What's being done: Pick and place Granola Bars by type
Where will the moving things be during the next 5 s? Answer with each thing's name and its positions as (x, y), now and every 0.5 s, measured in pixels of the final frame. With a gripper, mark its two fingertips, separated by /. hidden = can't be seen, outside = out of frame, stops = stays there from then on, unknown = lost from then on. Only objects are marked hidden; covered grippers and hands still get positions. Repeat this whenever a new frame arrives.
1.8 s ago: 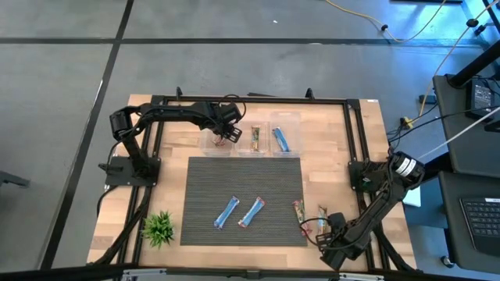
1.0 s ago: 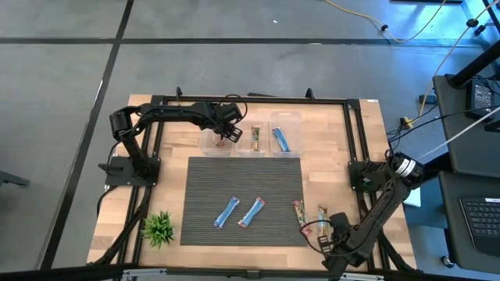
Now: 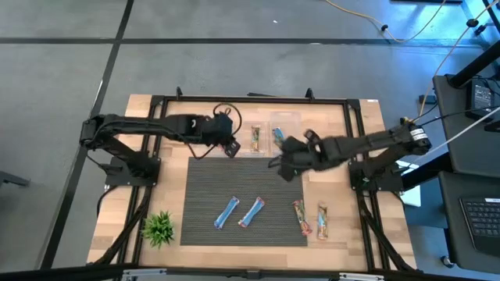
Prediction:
gold granola bar: hidden (255, 127) (248, 138) stops
blue granola bar: (227, 212) (227, 212) (227, 212) (227, 212) (227, 212) (227, 212) (227, 212) (226, 212) (225, 211) (232, 178) (251, 159)
robot's left gripper: (230, 134)/(235, 139) (231, 161)/(236, 166) (229, 185)/(234, 191) (227, 196)/(233, 202) (223, 203)/(231, 211) (223, 203)/(232, 210) (224, 206)/(231, 212) (224, 207)/(230, 212) (225, 206)/(227, 209) (234, 178)/(236, 181) (259, 157)/(260, 161)
robot's right gripper: (285, 153)/(287, 150) (262, 135)/(264, 132) (253, 144)/(254, 141) (253, 143)/(254, 140) (252, 144)/(255, 140) (252, 145)/(255, 138) (252, 145)/(255, 139) (252, 145)/(255, 139) (252, 141)/(256, 135) (268, 151)/(268, 143) (272, 170)/(270, 160)

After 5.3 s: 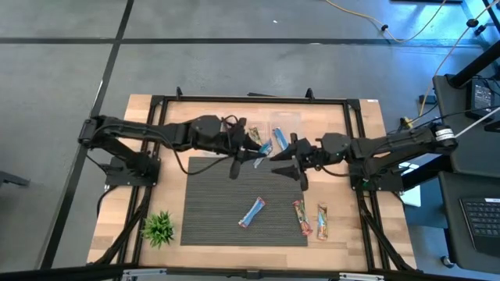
blue granola bar: (263, 153) (266, 154) (268, 147) (269, 145) (270, 140) (281, 128) (285, 130) (285, 132) (285, 133) (284, 134) (282, 137)
robot's left gripper: (266, 152)/(266, 156) (269, 152)/(269, 156) (270, 146)/(270, 150) (270, 143)/(270, 148) (263, 138)/(264, 148) (247, 145)/(248, 154) (253, 161)/(255, 169) (261, 174)/(263, 182) (260, 181)/(263, 189) (266, 184)/(270, 193) (257, 191)/(262, 200)
robot's right gripper: (271, 170)/(270, 159) (265, 162)/(265, 147) (259, 161)/(259, 150) (259, 156)/(259, 150) (261, 150)/(262, 146) (278, 137)/(281, 135) (284, 139)/(288, 138) (285, 143)/(288, 141) stops

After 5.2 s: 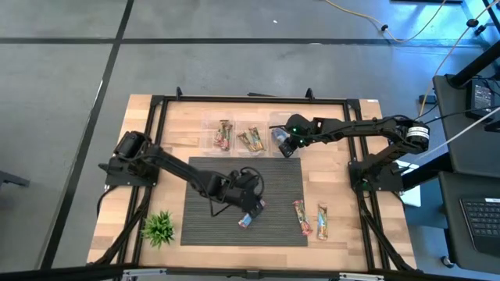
blue granola bar: (252, 212) (252, 212) (252, 212) (253, 212) (252, 212) (252, 212) hidden hidden (223, 133) stops
robot's left gripper: (255, 189)/(261, 198) (256, 195)/(262, 204) (254, 201)/(261, 211) (253, 205)/(259, 214) (255, 205)/(260, 214) (254, 205)/(256, 210) (233, 166)/(236, 169) (219, 131)/(222, 134) (219, 123)/(222, 124) (221, 126)/(224, 127) (221, 127)/(225, 128)
robot's right gripper: (284, 145)/(288, 141) (283, 145)/(289, 141) (283, 145)/(289, 141) (283, 146)/(289, 141) (283, 146)/(289, 141) (283, 146)/(289, 141) (281, 150)/(286, 146) (278, 136)/(284, 131) (286, 161)/(292, 155) (291, 196)/(297, 190) (295, 217)/(302, 211)

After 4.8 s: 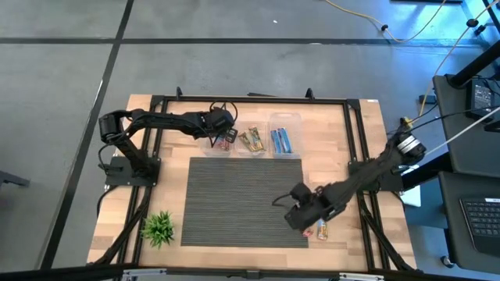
red granola bar: (303, 219) (303, 219) (304, 219) (306, 219) (308, 218) (296, 194) (279, 161) (261, 156) (243, 157) (239, 158) (239, 160)
robot's left gripper: (221, 126)/(224, 128) (220, 127)/(226, 130) (222, 125)/(230, 129) (222, 119)/(230, 122) (226, 113)/(233, 119) (246, 136)/(248, 146) (256, 161)/(254, 172) (257, 160)/(255, 172) (258, 160)/(255, 172) (254, 165)/(250, 177) (253, 170)/(247, 181)
robot's right gripper: (294, 211)/(301, 205) (296, 217)/(304, 212) (297, 216)/(304, 210) (298, 216)/(304, 211) (301, 215)/(304, 213) (288, 185)/(291, 182) (275, 146)/(279, 143) (244, 149)/(247, 145) (235, 154)/(238, 149) stops

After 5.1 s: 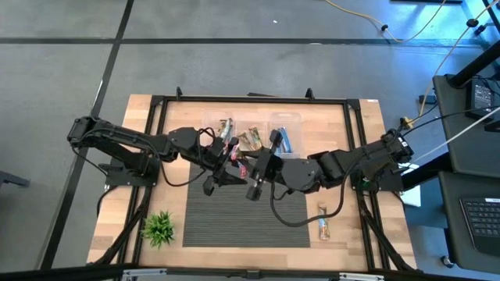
red granola bar: (239, 160) (236, 155) (236, 154) (239, 147) (233, 136) (227, 125) (225, 130) (225, 132) (224, 135) stops
robot's left gripper: (252, 171)/(247, 183) (254, 161)/(250, 172) (254, 161)/(251, 168) (255, 153)/(253, 159) (236, 123)/(239, 127) (221, 124)/(225, 126) (222, 135)/(226, 137) (222, 136)/(226, 138) (222, 134)/(228, 138) (224, 127)/(231, 130) (224, 118)/(230, 122)
robot's right gripper: (235, 156)/(238, 151) (235, 159)/(237, 154) (236, 160)/(238, 155) (242, 155)/(250, 141) (275, 166)/(286, 155) (289, 188)/(301, 180) (303, 206)/(315, 199) (318, 220)/(333, 218) (317, 223)/(330, 221) (318, 222)/(327, 221) (320, 220)/(324, 219)

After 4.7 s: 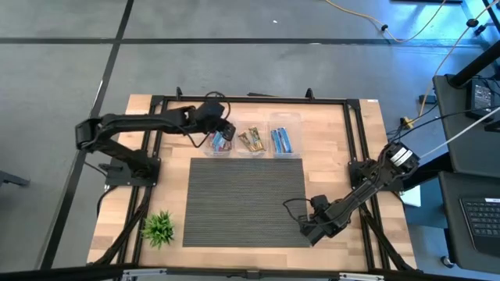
robot's left gripper: (226, 122)/(232, 125) (225, 120)/(231, 124) (227, 130)/(232, 135) (222, 134)/(228, 140) (223, 141)/(228, 147) (225, 139)/(230, 146) (220, 138)/(222, 145) (203, 140)/(203, 148) (199, 142)/(199, 149) (201, 144)/(201, 151) (198, 139)/(199, 145)
robot's right gripper: (320, 222)/(326, 221) (306, 209)/(310, 208) (270, 151)/(273, 149) (252, 134)/(255, 132) (253, 136)/(256, 134) (250, 136)/(254, 133) (260, 152)/(262, 146) (298, 169)/(298, 162) (312, 169)/(311, 163) (319, 169)/(317, 162) (324, 165)/(322, 159)

